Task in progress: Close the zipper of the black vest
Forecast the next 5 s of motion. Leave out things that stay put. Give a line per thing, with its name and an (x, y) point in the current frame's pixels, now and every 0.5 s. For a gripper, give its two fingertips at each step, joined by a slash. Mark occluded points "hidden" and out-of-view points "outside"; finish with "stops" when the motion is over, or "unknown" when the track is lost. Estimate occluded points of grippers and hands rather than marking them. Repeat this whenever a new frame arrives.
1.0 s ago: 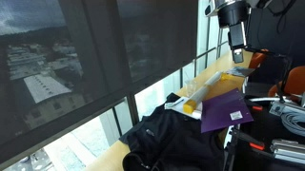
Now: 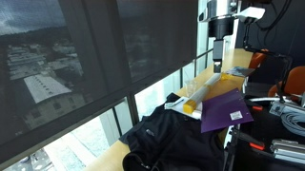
zipper pull: (185, 119) (185, 119) (185, 119) (185, 119) (185, 119) (185, 119) (185, 119) (184, 120) (183, 120) (178, 125) (167, 134)
gripper: (218, 68)/(216, 73) (197, 90)/(192, 98) (186, 104)/(180, 112) (184, 113)/(178, 121) (186, 114)/(180, 123) (191, 115)/(185, 124) (189, 115)/(183, 123) (187, 118)/(184, 122) (185, 121)/(185, 122) (179, 124)/(179, 125) (169, 133)/(169, 134)

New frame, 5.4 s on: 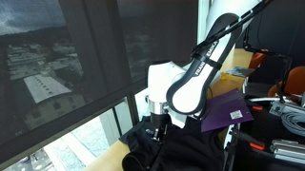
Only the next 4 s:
zipper pull: (159, 142) (149, 157) (145, 167) (148, 167) (149, 165) stops
gripper: (160, 144)/(160, 145) (148, 160)/(148, 161) (142, 164)/(142, 166) (153, 168)/(153, 169) (158, 160)/(157, 161) (167, 145)/(166, 152) (176, 110)/(175, 121) (188, 85)/(185, 93) (195, 78)/(192, 85)

